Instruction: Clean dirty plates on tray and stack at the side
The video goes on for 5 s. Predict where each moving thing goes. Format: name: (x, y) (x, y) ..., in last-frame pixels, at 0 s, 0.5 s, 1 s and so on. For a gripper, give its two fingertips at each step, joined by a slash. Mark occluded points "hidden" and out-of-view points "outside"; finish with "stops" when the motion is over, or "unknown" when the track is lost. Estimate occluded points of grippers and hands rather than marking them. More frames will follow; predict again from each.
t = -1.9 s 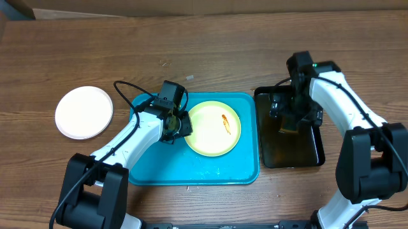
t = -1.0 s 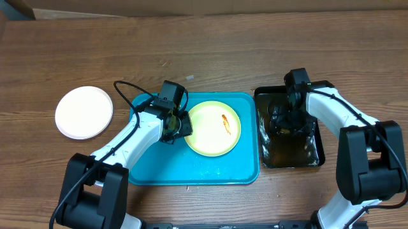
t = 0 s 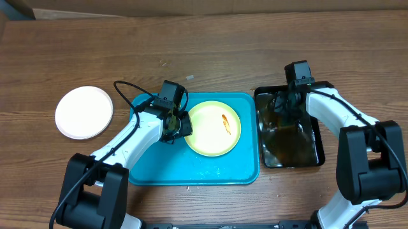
green and yellow sponge: (286, 116) (287, 125) (289, 132) (290, 135) (289, 135) (284, 132) (279, 129) (276, 127) (273, 127) (273, 125) (283, 116)
robot's left gripper: (177, 132)/(188, 129) (177, 132)/(188, 129) (177, 132)/(188, 129) (178, 131)/(188, 128) (181, 131)/(186, 129) (183, 131)/(184, 131) (179, 135)/(181, 134) stops
robot's right gripper: (283, 108)/(287, 109) (285, 121)/(291, 123) (282, 135)/(297, 138) (285, 130)/(300, 133) (290, 131)/(291, 131) (284, 127)/(284, 127) (278, 123)/(278, 123) (271, 122)/(282, 125) (269, 122)/(277, 124) (275, 124)/(276, 124) (287, 112)/(287, 112)

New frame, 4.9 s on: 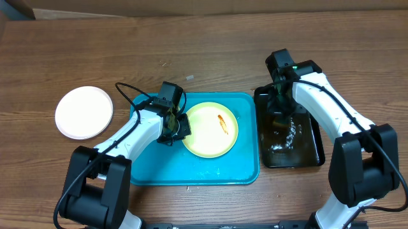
green and yellow sponge: (281, 116) (291, 116) (289, 118) (247, 106) (228, 120) (235, 116) (242, 111) (249, 106) (289, 109) (291, 120) (291, 118)
robot's right gripper: (285, 112)/(285, 112) (294, 111)/(294, 111) (294, 112)/(294, 112) (248, 100)/(248, 100) (231, 113)/(231, 113) (227, 124)/(227, 124) (208, 132)/(208, 132) (251, 105)/(251, 105) (292, 110)/(293, 110) (286, 118)/(300, 120) (282, 112)/(300, 116)

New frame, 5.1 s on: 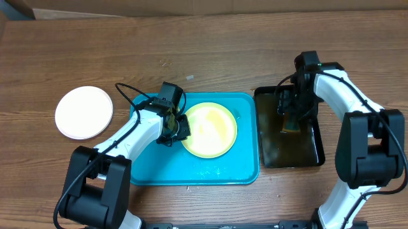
yellow plate: (209, 130) (209, 130) (202, 123) (206, 99) (257, 98) (293, 97) (287, 91) (237, 84) (176, 78) (131, 87) (97, 106)
robot's left gripper: (178, 136)/(184, 135) (182, 136)/(183, 136) (175, 126)/(175, 126) (177, 100)/(177, 100) (229, 92)/(229, 92) (265, 90)/(265, 90) (269, 83)/(269, 83) (252, 98)/(252, 98) (168, 79)/(168, 79) (75, 107)/(75, 107) (58, 133)/(62, 124)
robot's right gripper: (281, 113)/(300, 117) (314, 76)/(342, 90) (327, 75)/(354, 91) stops

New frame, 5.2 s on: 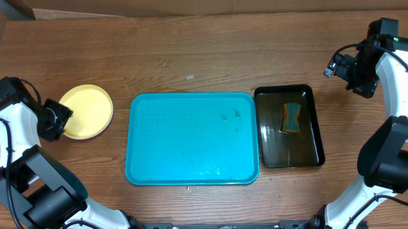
robot's left gripper: (65, 129)/(71, 116) (130, 107)/(140, 96) (185, 117)/(213, 115) (224, 122)/(224, 122) (208, 121)/(225, 123) (199, 121)/(229, 125) (200, 119)/(230, 122) stops
robot's right gripper: (327, 75)/(354, 91) (327, 75)/(354, 91) (327, 75)/(354, 91) (327, 75)/(354, 91) (327, 69)/(354, 85) (314, 93)/(314, 93) (300, 126)/(300, 126) (277, 154)/(277, 154) (270, 158)/(270, 158) (271, 162)/(271, 162) (268, 165)/(268, 165)

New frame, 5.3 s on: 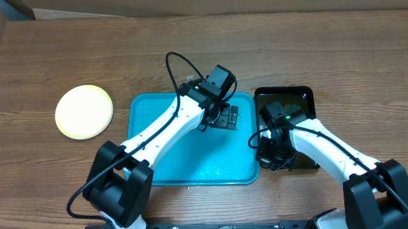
robot's left gripper: (201, 118)/(231, 121) (201, 118)/(231, 121) (201, 117)/(231, 120) (190, 93)/(220, 94) (163, 84)/(193, 80) stops
robot's right gripper: (267, 167)/(267, 167) (266, 166)/(268, 166) (296, 85)/(324, 100) (310, 83)/(338, 100) (310, 83)/(338, 100) (310, 83)/(338, 100) (324, 68)/(357, 87) (346, 116)/(377, 131) (335, 118)/(369, 118) (311, 121)/(343, 121) (295, 130)/(328, 127)

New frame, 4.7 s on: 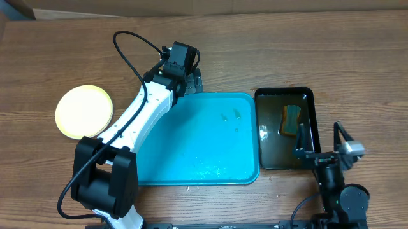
robot's left gripper: (163, 84)/(193, 80) (163, 84)/(193, 80) (163, 84)/(193, 80) (163, 84)/(193, 80) (132, 64)/(169, 54) (78, 127)/(112, 108) (71, 126)/(103, 117) (83, 130)/(113, 122) (99, 139)/(127, 128) (108, 136)/(142, 133) (109, 136)/(142, 133)

